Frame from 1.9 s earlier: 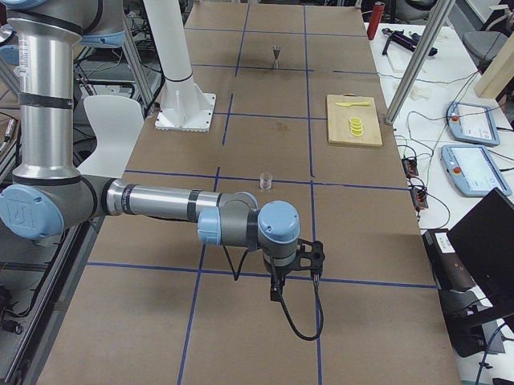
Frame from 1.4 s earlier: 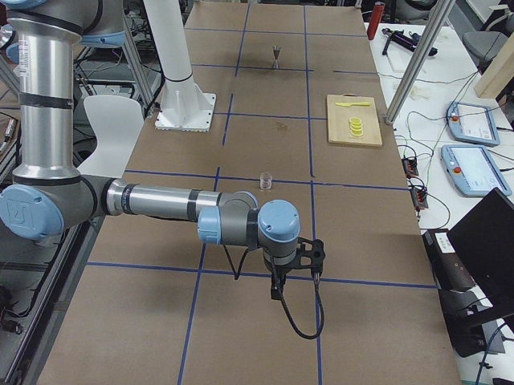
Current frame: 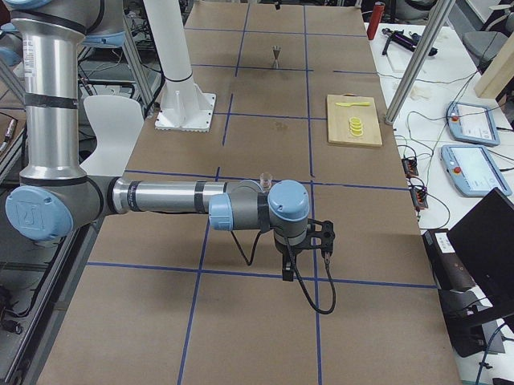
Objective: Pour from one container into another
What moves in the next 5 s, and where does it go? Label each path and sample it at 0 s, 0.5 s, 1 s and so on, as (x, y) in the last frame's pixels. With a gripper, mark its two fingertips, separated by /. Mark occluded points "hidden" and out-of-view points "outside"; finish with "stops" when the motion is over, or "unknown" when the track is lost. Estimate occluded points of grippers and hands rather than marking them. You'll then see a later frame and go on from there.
robot's left gripper: (280, 10)/(278, 14) (271, 27)/(271, 32) (260, 41)/(262, 47) (253, 52)/(256, 60) (256, 58)/(261, 66) (262, 53)/(267, 61) (264, 55)/(268, 63) (267, 55)/(271, 64) (274, 55)/(277, 63) (276, 55)/(279, 64) (278, 57)/(281, 65)
robot's right gripper: (292, 245)/(290, 275) (296, 228)/(293, 257) (296, 215)/(296, 242) (294, 201)/(294, 227) (286, 166)/(283, 190) (273, 143)/(268, 164) (266, 136)/(261, 157) (261, 136)/(257, 155) (255, 140)/(253, 160) stops

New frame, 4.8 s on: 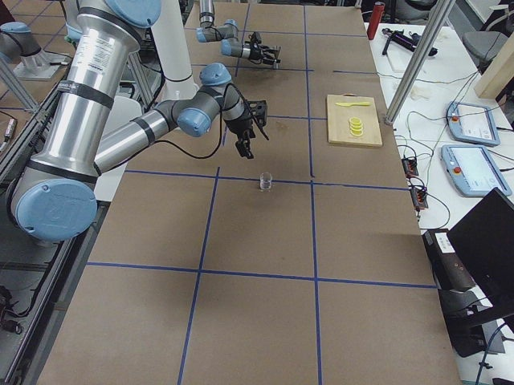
metal jigger: (276, 57) (278, 54) (281, 50) (282, 49) (283, 49) (283, 48) (281, 51) (278, 54) stops
robot's left gripper: (277, 56)/(280, 64) (281, 60)/(282, 64) (285, 56)/(286, 58) (287, 50)/(287, 52) (288, 52)/(288, 54) (289, 53)/(289, 55) (287, 56)/(286, 58) (283, 62)/(282, 64) stops
robot's right gripper: (253, 139)/(251, 158) (252, 139)/(251, 158) (252, 139)/(250, 158) (254, 144)/(253, 162) (254, 157)/(255, 174) (257, 169)/(259, 187) (261, 172)/(263, 189) (263, 174)/(265, 190) stops

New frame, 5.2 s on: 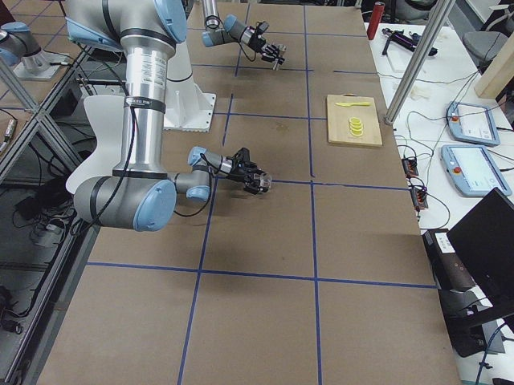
small clear glass cup: (266, 181) (268, 179) (271, 176) (274, 164) (278, 142) (283, 120) (284, 105) (285, 93) (286, 86) stops
metal jigger: (279, 57) (279, 58) (279, 58) (277, 62) (274, 70) (271, 78) (270, 83) (269, 88) (269, 91) stops
robot's left gripper: (284, 64)/(283, 66) (284, 64)/(283, 66) (284, 65)/(283, 67) (283, 69)/(282, 71) (281, 76)/(279, 78) (275, 85)/(273, 87) (274, 91)/(271, 92) (274, 96)/(271, 98) (276, 100)/(273, 102) stops
robot's right gripper: (266, 176)/(268, 191) (267, 178)/(269, 191) (273, 179)/(274, 188) (277, 167)/(279, 175) (281, 145)/(284, 152) (282, 121)/(287, 127) (284, 98)/(291, 102) (285, 92)/(292, 94) (286, 89)/(294, 89) stops

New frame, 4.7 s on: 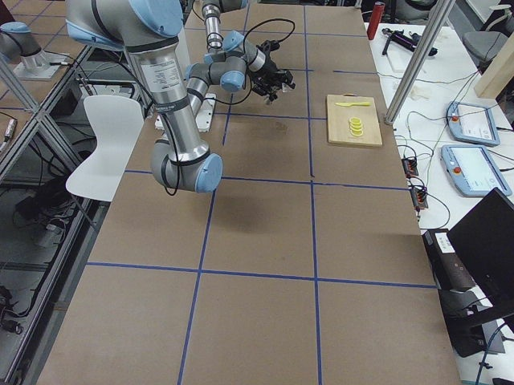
robot's right gripper: (286, 89)/(294, 88) (283, 88)/(291, 86) (280, 89)/(288, 86) (280, 89)/(288, 85) (281, 86)/(288, 81) (281, 85)/(289, 79) (284, 86)/(291, 79) (285, 85)/(292, 77) (285, 84)/(292, 75) stops

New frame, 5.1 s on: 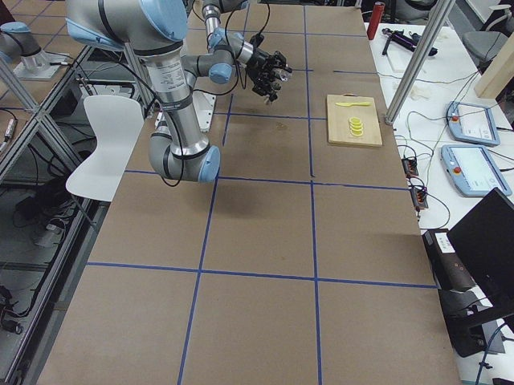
small clear glass cup: (284, 75) (291, 71) (295, 83) (297, 103) (298, 123) (295, 140) (293, 154) (294, 158) (295, 162) stops
metal jigger: (271, 93) (272, 91) (276, 83) (282, 70) (287, 57) (290, 45) (292, 37) (288, 41) (285, 45) (284, 48) (283, 52)
robot's left gripper: (276, 101)/(273, 103) (277, 101)/(274, 102) (281, 97)/(278, 98) (287, 84)/(285, 85) (291, 64)/(290, 65) (294, 49)/(293, 50) (297, 41)/(297, 43) (296, 42)/(296, 44) (290, 48)/(291, 50) (288, 56)/(288, 58) (287, 58)/(287, 60)
robot's right gripper: (285, 79)/(292, 72) (291, 74)/(297, 69) (301, 82)/(307, 81) (304, 103)/(309, 106) (298, 128)/(299, 135) (297, 140)/(296, 149) (298, 153)/(297, 163) (298, 160)/(298, 170) stops

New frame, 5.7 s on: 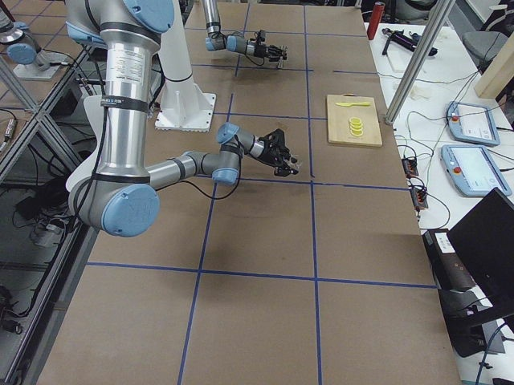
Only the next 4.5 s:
small clear glass cup: (294, 165) (292, 166) (291, 168) (289, 170) (288, 172) (285, 174) (279, 176) (275, 180) (274, 182) (273, 184)
robot's left gripper: (287, 59)/(287, 61) (286, 58)/(286, 62) (284, 55)/(284, 64) (280, 52)/(278, 62) (273, 53)/(269, 62) (269, 52)/(264, 60) (269, 50)/(264, 58) (271, 47)/(266, 54) stops
robot's right gripper: (297, 163)/(297, 173) (295, 167)/(296, 177) (293, 167)/(294, 177) (292, 169)/(292, 178) (292, 170)/(292, 180) (289, 174)/(289, 183) (282, 174)/(282, 183) (279, 177)/(279, 186) (278, 179)/(278, 188) (277, 177)/(277, 191)

